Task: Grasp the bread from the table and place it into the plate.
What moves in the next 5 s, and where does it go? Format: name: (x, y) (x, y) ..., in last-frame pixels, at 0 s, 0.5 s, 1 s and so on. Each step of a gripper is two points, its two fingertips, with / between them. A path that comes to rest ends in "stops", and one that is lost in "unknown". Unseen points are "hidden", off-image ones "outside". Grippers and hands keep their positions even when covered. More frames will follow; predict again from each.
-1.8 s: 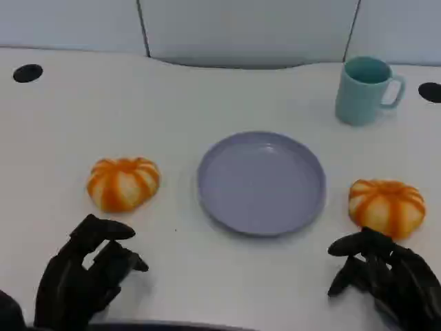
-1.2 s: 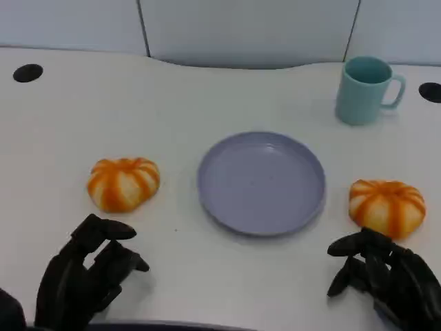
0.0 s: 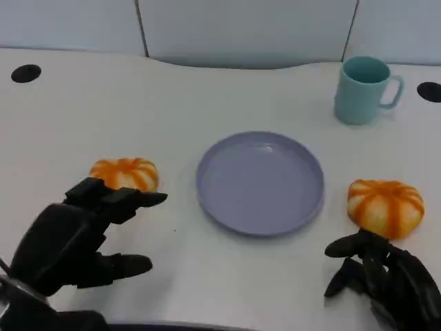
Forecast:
orange striped ring bread: (123, 184) (123, 184) (123, 184) (123, 184) (123, 184) (123, 184) (123, 184) (123, 185) (124, 190) (128, 194) (130, 190)
left gripper: (151, 264)/(167, 197) (140, 240)/(157, 167) (130, 216)/(147, 137) (124, 211)/(140, 140) (119, 210)/(133, 152) (115, 209)/(126, 163) (115, 211)/(132, 168) (118, 210)/(135, 171) (121, 209)/(135, 173) (124, 210)/(140, 177) (125, 207)/(140, 177)
right gripper: (326, 296)/(325, 252) (325, 296)/(325, 252) (325, 295)/(325, 252) (325, 296)/(325, 253) (325, 298)/(325, 254) (325, 299)/(325, 256) (325, 300)/(325, 257) (326, 301)/(326, 258) (328, 307)/(329, 265) (330, 310)/(333, 269) (331, 308)/(333, 267)

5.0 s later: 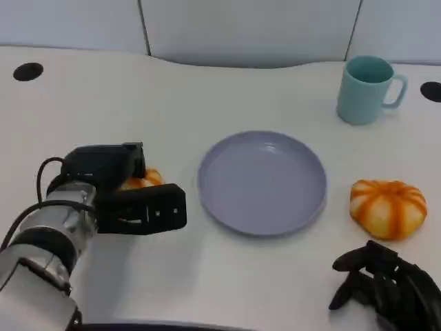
orange striped ring bread: (130, 190) (136, 156) (155, 126) (213, 132) (243, 153) (251, 164) (254, 183) (252, 196) stops
left gripper: (125, 207)/(140, 177) (130, 177)/(144, 146) (148, 150)/(163, 119) (200, 155)/(222, 125) (225, 173)/(253, 146) (229, 183)/(262, 155) (233, 186)/(265, 154) (235, 178)/(264, 146) (218, 177)/(241, 142) (193, 186)/(206, 145) (167, 194)/(170, 148)
right gripper: (331, 308)/(333, 267) (327, 304)/(329, 262) (324, 301)/(324, 258) (322, 301)/(320, 257) (316, 301)/(316, 258) (312, 303)/(313, 260) (311, 305)/(311, 260) (311, 305)/(312, 260) (312, 303)/(313, 258) (314, 299)/(316, 256) (315, 296)/(318, 253)

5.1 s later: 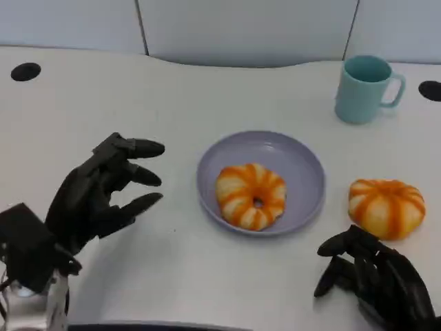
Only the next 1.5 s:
left gripper: (162, 196)/(163, 148) (148, 233)/(147, 195) (147, 267)/(142, 234) (151, 286)/(143, 254)

